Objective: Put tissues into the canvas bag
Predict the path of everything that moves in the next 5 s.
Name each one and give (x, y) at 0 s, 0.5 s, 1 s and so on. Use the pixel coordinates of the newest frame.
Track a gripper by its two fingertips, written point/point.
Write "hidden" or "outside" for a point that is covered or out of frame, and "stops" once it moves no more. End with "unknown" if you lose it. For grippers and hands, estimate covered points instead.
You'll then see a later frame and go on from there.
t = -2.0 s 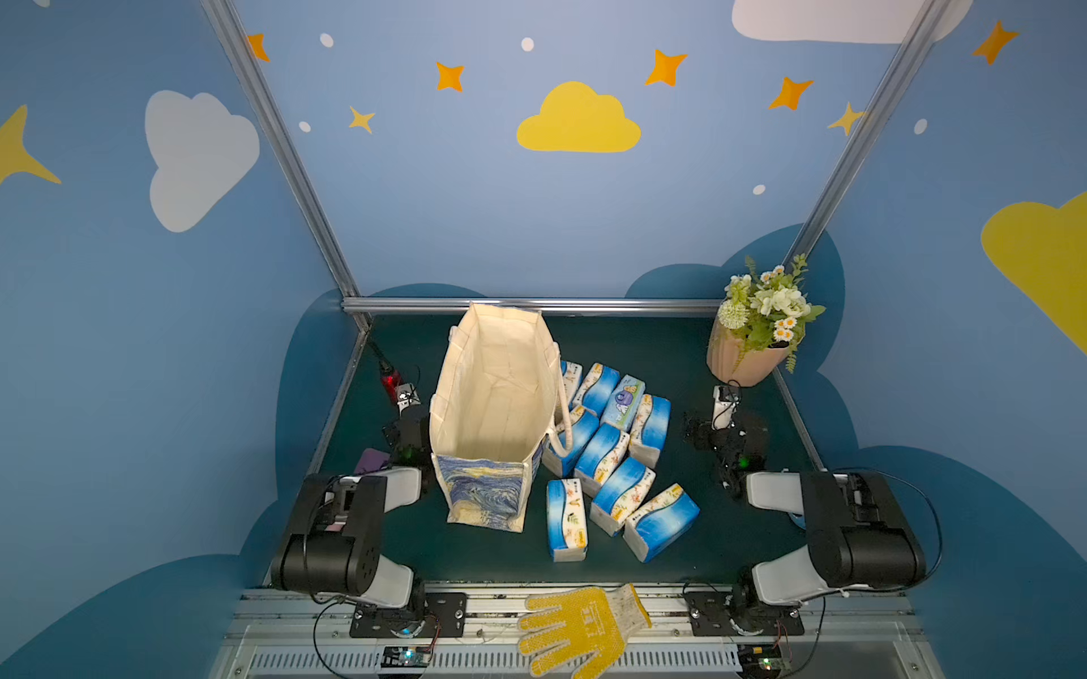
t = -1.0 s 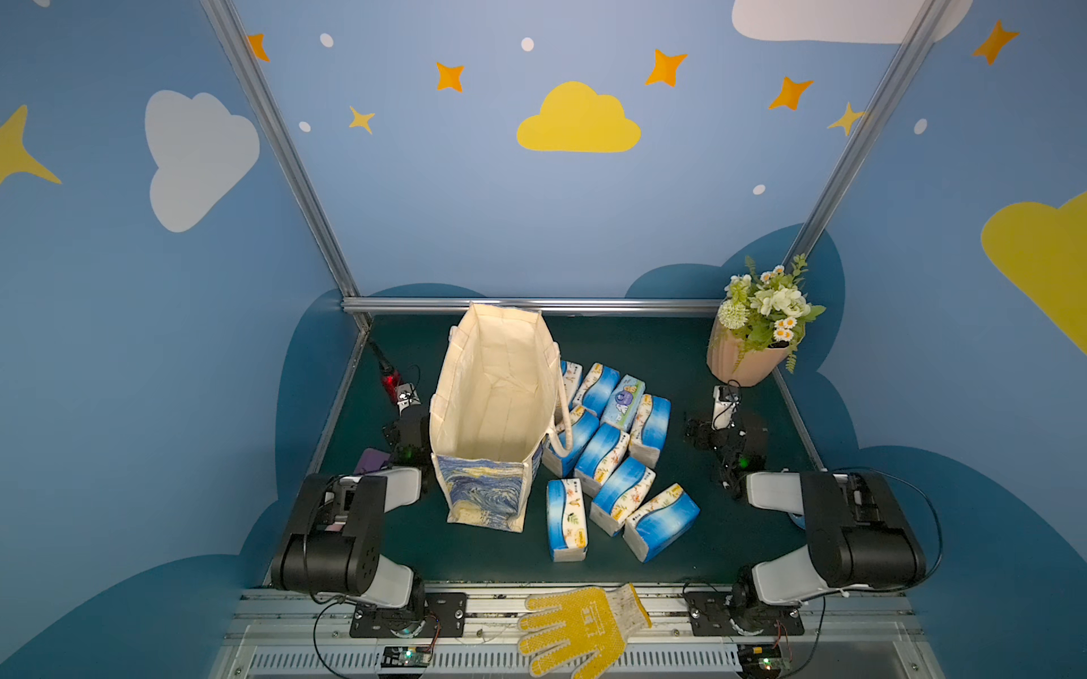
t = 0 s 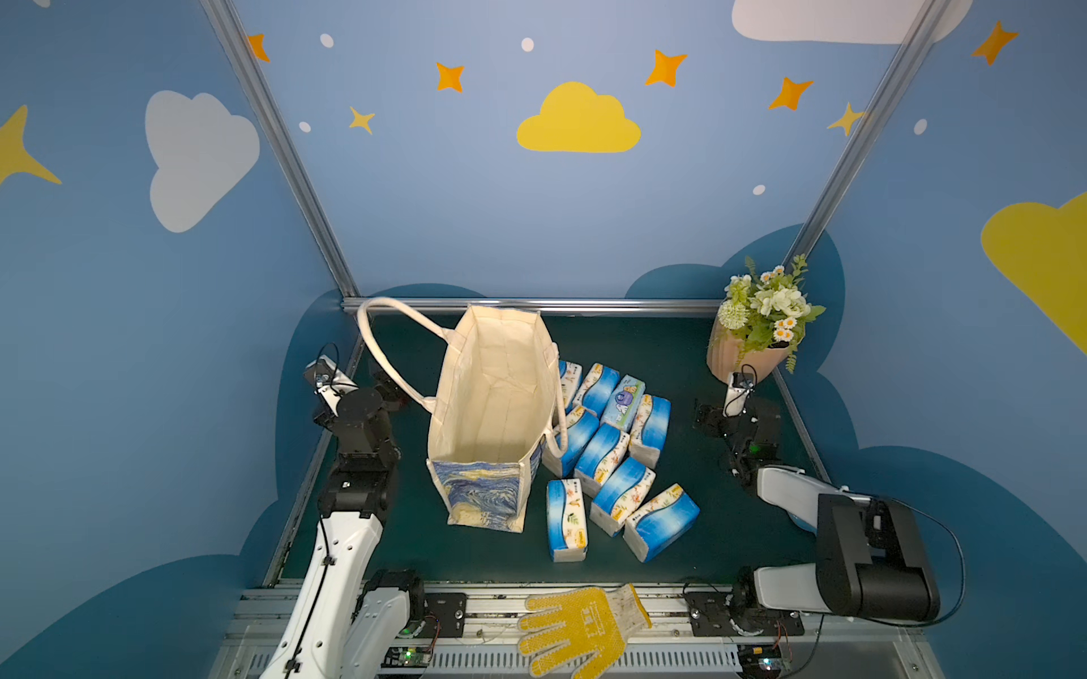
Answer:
left gripper: (404, 404)/(394, 382) (382, 398)/(373, 375) (363, 401)/(357, 380) (402, 390)/(396, 373) (441, 378)/(435, 366) (463, 372)/(458, 361) stops
right gripper: (700, 426)/(696, 404) (696, 421)/(696, 399) (688, 418)/(690, 396) (672, 421)/(669, 398) (656, 424)/(648, 401) (638, 447)/(626, 423) (604, 523)/(592, 501) (574, 535)/(561, 510) (567, 535)/(545, 512) (570, 532)/(541, 513) (581, 534)/(556, 519)

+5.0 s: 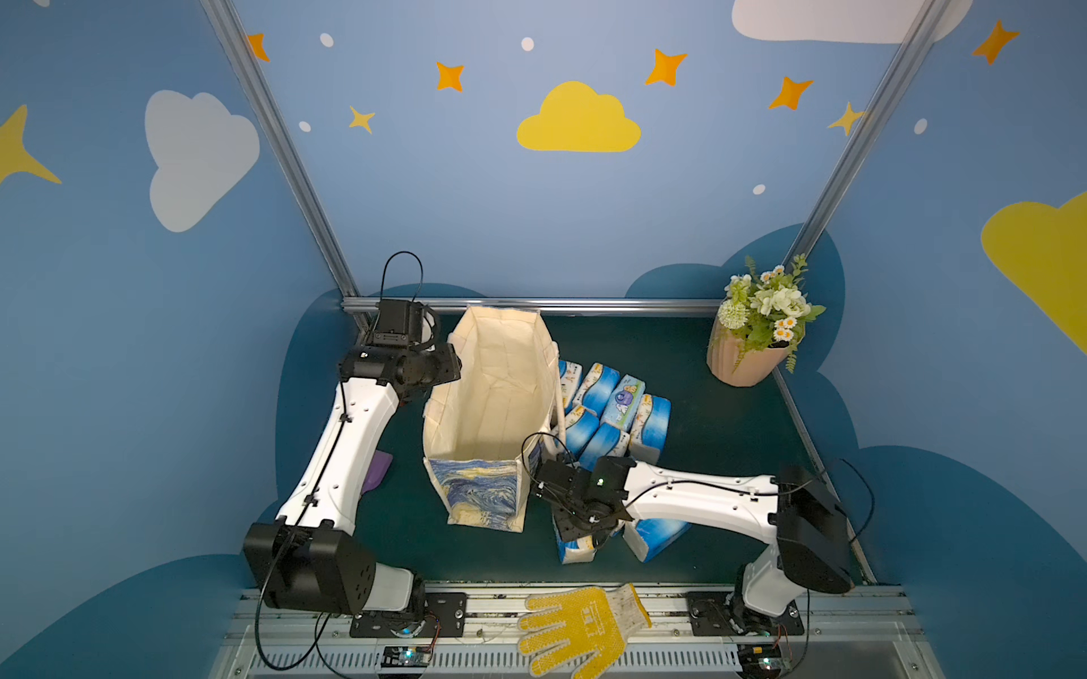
blue and white tissue pack: (572, 521) (596, 480) (608, 368) (506, 346) (494, 419) (503, 441) stops
right gripper: (579, 536)/(554, 521) (610, 508)/(594, 484) (622, 418)/(605, 384) (518, 375)/(503, 351) (515, 386)/(501, 361) (550, 393)/(538, 367) (648, 400)/(640, 374) (657, 433)/(647, 408) (657, 437)/(643, 414) (660, 438)/(637, 420) (662, 435)/(634, 420)

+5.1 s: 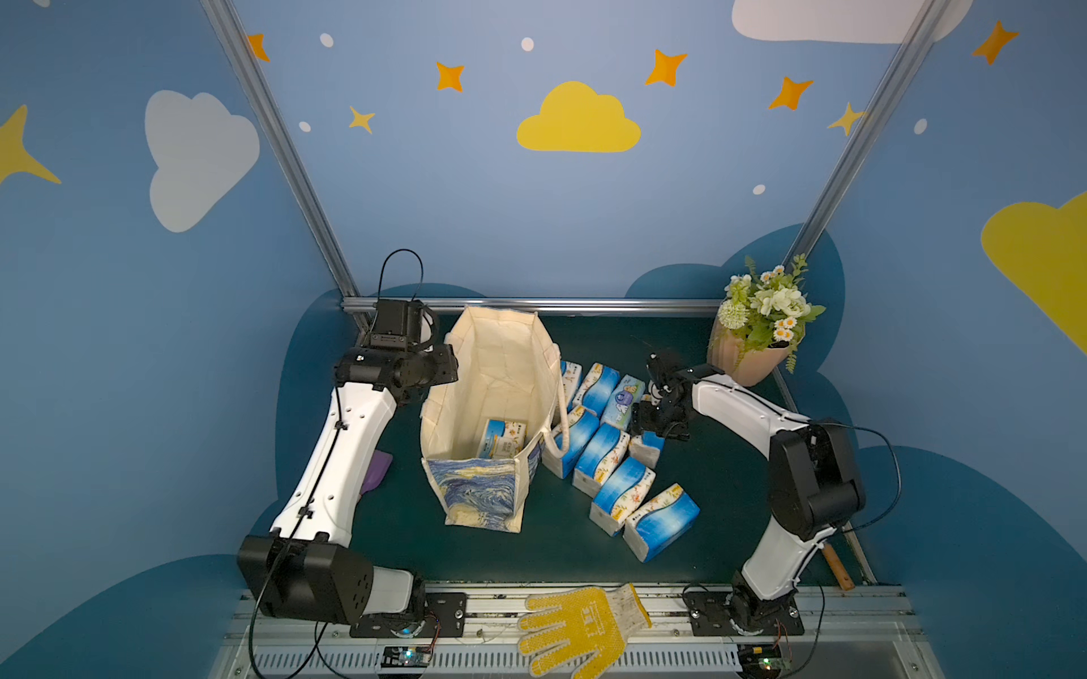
blue and white tissue pack: (649, 429) (654, 427) (661, 376) (593, 367) (506, 372) (508, 384) (508, 385) (508, 385) (505, 389) (503, 390) hidden
left gripper: (459, 372)/(455, 360) (459, 372)/(455, 360) (459, 372)/(455, 360) (459, 371)/(455, 359) (459, 370)/(455, 358) (459, 375)/(455, 363) (459, 373)/(453, 362) (453, 368)/(450, 358) (456, 363)/(451, 351) (442, 348)/(440, 331) (431, 338)/(435, 323)
right gripper: (662, 435)/(634, 419) (668, 433)/(643, 421) (666, 398)/(652, 376) (600, 393)/(587, 371) (518, 397)/(503, 379) (520, 407)/(506, 390) (516, 407)/(503, 392) (516, 407)/(503, 392) (514, 411)/(500, 396) (511, 417)/(496, 400) (506, 429)/(491, 407)

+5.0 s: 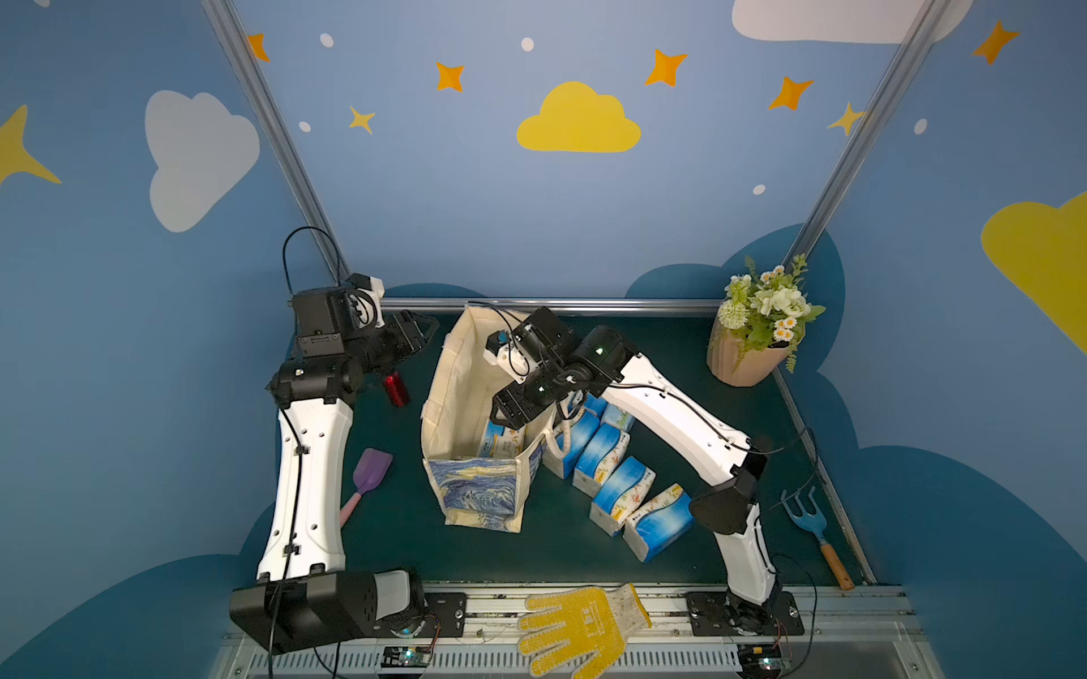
light blue tissue pack with purple logo: (623, 406) (623, 406) (623, 406) (623, 406) (623, 406) (623, 406) (623, 406) (623, 406) (629, 407) (639, 410) (639, 376)
left gripper: (431, 338)/(435, 323) (435, 331)/(440, 316) (433, 343)/(437, 324) (430, 348)/(428, 331) (450, 364)/(446, 350) (462, 368)/(457, 358) stops
right gripper: (506, 429)/(491, 407) (532, 404)/(511, 384) (550, 404)/(530, 385) (560, 402)/(540, 382) (616, 403)/(603, 378) (636, 405)/(626, 380) (640, 405)/(626, 384) (639, 407)/(611, 394) (643, 410)/(615, 400) (652, 411)/(628, 401) (651, 388)/(630, 371)

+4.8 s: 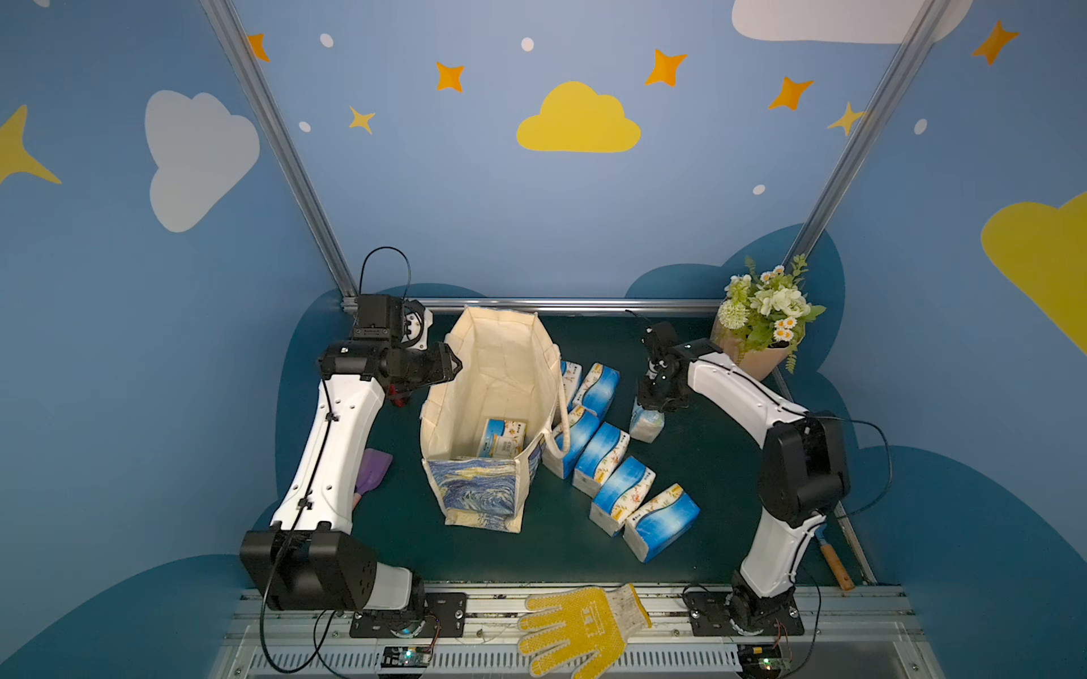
light blue tissue pack with purple logo: (649, 411) (627, 336) (571, 362) (515, 387) (508, 417) stops
right gripper: (662, 409)/(639, 399) (639, 363)/(620, 339) (579, 382)/(562, 362) (520, 401)/(505, 384) (512, 407)/(492, 388) (522, 397)/(503, 378) (624, 420)/(611, 391) (666, 496)/(657, 463) (671, 529)/(655, 500) (669, 528)/(646, 501) (671, 529)/(646, 502)

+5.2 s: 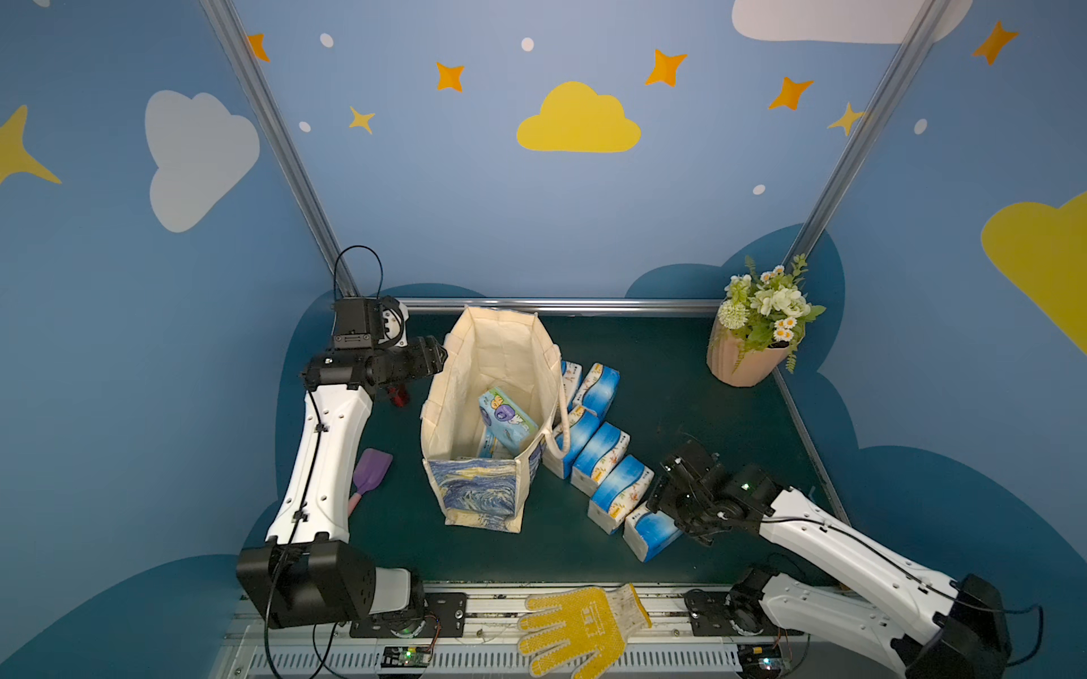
blue and white tissue pack: (659, 521) (659, 526) (672, 524) (667, 443) (563, 367) (502, 389) (488, 419) stops
right gripper: (673, 530)/(647, 502) (675, 533)/(649, 509) (688, 530)/(667, 510) (681, 459)/(664, 439) (575, 387)/(558, 367) (514, 393)/(496, 376) (561, 402)/(540, 379) (607, 436)/(588, 409) (628, 489)/(615, 463) (630, 496)/(606, 474) (628, 499)/(600, 477)

